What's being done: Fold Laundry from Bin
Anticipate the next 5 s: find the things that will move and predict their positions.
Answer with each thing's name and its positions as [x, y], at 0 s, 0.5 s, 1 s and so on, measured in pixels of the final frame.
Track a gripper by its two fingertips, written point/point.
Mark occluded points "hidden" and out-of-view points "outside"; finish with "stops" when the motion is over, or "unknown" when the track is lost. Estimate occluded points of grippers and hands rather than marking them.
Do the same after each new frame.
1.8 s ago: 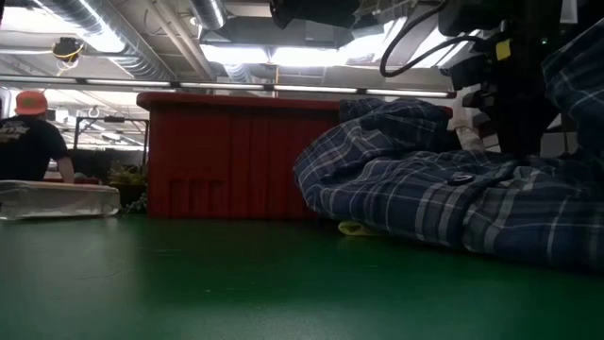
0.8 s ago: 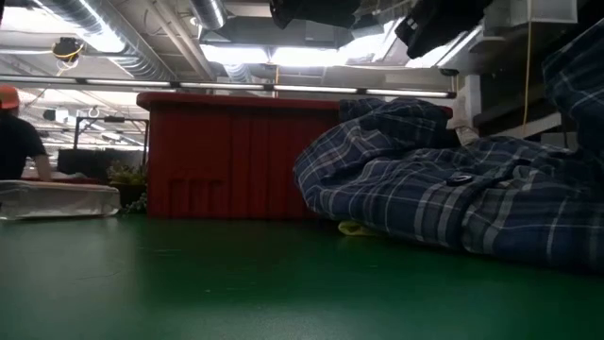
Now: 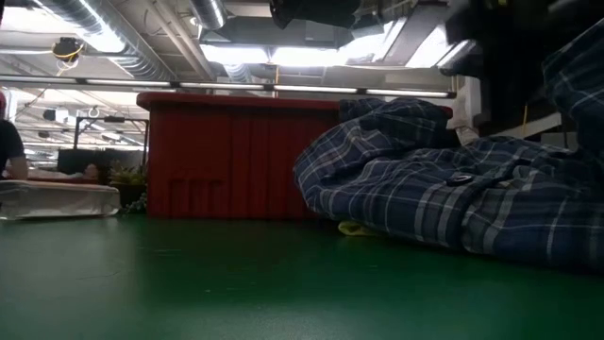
blue plaid shirt: [472, 179] [472, 180] [472, 180] [472, 180] [472, 180] [471, 168] [469, 138] [467, 108] [475, 97] [481, 96] [481, 96]
left gripper: [282, 27]/[275, 18] [282, 27]/[275, 18] [282, 27]/[275, 18] [282, 27]/[275, 18] [282, 27]/[275, 18] [280, 27]/[273, 18] [275, 25]/[268, 17] [269, 24]/[263, 16] [269, 25]/[263, 17] [317, 44]/[320, 34] [393, 103]/[414, 87]
right gripper: [483, 132]/[510, 127] [530, 168]/[561, 168] [511, 166]/[536, 168] [502, 166]/[522, 167] [492, 163]/[514, 163] [474, 156]/[500, 156] outside outside outside outside outside

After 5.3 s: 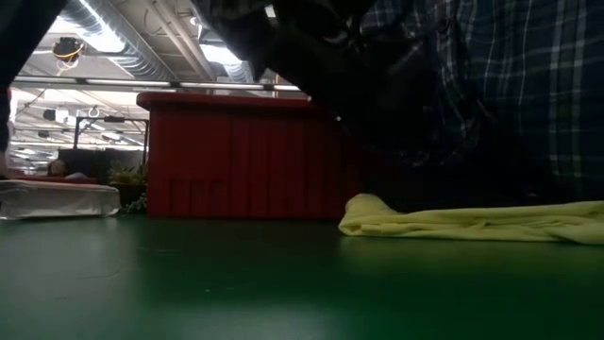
blue plaid shirt: [481, 96] [481, 96] [481, 96] [481, 96] [479, 92] [428, 88] [347, 98] [330, 112] [315, 124] [310, 128] [307, 132]
left gripper: [401, 149]/[429, 127] [408, 159]/[436, 138] [421, 170]/[445, 152] [436, 176]/[450, 167] [397, 107]/[404, 103] [330, 5]/[338, 3] outside outside [192, 14]/[199, 12] stops

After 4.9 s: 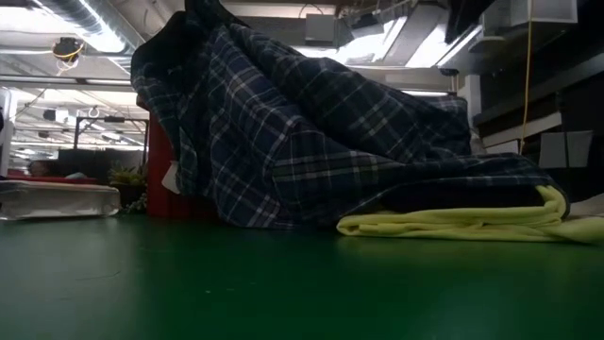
blue plaid shirt: [307, 132] [307, 132] [307, 132] [307, 132] [310, 119] [330, 110] [335, 112] stops
left gripper: [192, 16]/[199, 14] [192, 16]/[199, 14] [192, 16]/[199, 14] [192, 16]/[199, 14] [192, 16]/[199, 14] [191, 15]/[198, 13] [191, 13]/[198, 11] [191, 12]/[199, 10] [192, 14]/[199, 12] [183, 19]/[192, 16] [180, 21]/[200, 15]
right gripper: [447, 36]/[460, 30] [411, 66]/[430, 65] [389, 97]/[407, 103] [396, 134]/[407, 137] [412, 70]/[420, 73] [418, 29]/[425, 32] [421, 37]/[429, 39] stops

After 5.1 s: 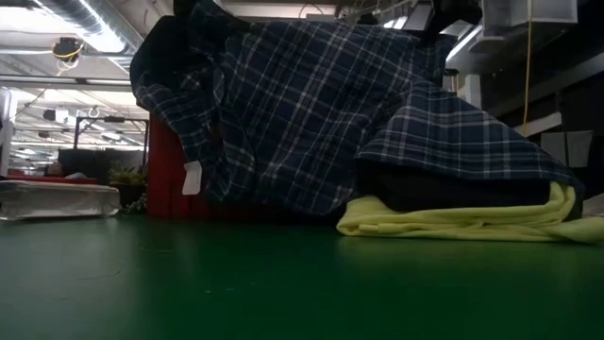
blue plaid shirt: [335, 117] [335, 117] [335, 117] [335, 118] [337, 120] [339, 120] [340, 120] [328, 116] [326, 101] [310, 96] [283, 99]
neon yellow garment: [472, 221] [472, 221] [472, 221] [472, 221] [472, 221] [472, 221] [472, 221] [463, 219] [450, 220] [444, 222] [442, 224]
left gripper: [180, 21]/[203, 14] [215, 59]/[251, 62] [265, 175]/[294, 162] [286, 202]/[323, 189] [307, 202]/[337, 192] [324, 199]/[335, 195] [330, 192]/[337, 189] [281, 87]/[290, 83] outside outside outside
right gripper: [422, 41]/[429, 42] [422, 41]/[429, 42] [422, 41]/[429, 42] [422, 41]/[429, 42] [422, 41]/[429, 43] [422, 41]/[429, 43] [428, 45]/[435, 46] [432, 51]/[440, 53] outside outside outside

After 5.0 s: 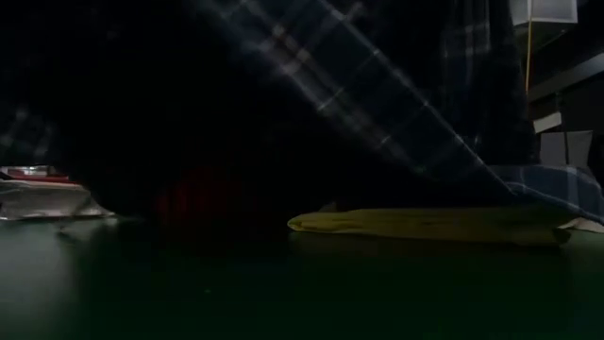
blue plaid shirt: [283, 99] [288, 123] [293, 134] [311, 154] [326, 166] [326, 166] [326, 166] [326, 166] [326, 166] [324, 164] [322, 160]
left gripper: outside outside outside outside outside [213, 86]/[224, 79] [283, 67]/[285, 55] [292, 74]/[296, 67] [297, 77]/[304, 73] [289, 59]/[296, 56] [269, 29]/[277, 26]
right gripper: outside outside [505, 40]/[513, 42] [482, 41]/[495, 42] [429, 34]/[448, 33] outside [411, 55]/[442, 45] [414, 60]/[443, 54] [415, 61]/[444, 57] [410, 52]/[438, 47] [402, 37]/[429, 30]

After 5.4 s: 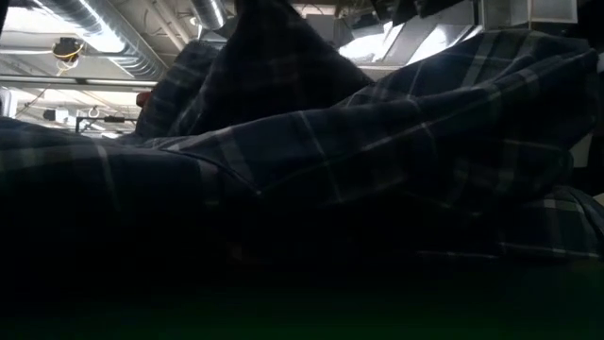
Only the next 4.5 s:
blue plaid shirt: [321, 157] [319, 158] [319, 158] [319, 158] [322, 161] [325, 164] [331, 170] [335, 174] [335, 177] [335, 179]
left gripper: [253, 5]/[261, 3] [217, 26]/[226, 23] [225, 38]/[233, 34] [225, 38]/[233, 34] [251, 54]/[259, 50] [278, 69]/[286, 65] [308, 65]/[315, 61] [324, 65]/[331, 61] [329, 66]/[334, 61] outside
right gripper: [395, 25]/[422, 17] [361, 59]/[386, 62] [337, 82]/[361, 90] [355, 94]/[373, 96] [392, 83]/[406, 85] [429, 71]/[439, 73] [460, 67]/[468, 69] [469, 69]/[477, 71] [471, 76]/[486, 78] [487, 84]/[512, 84]

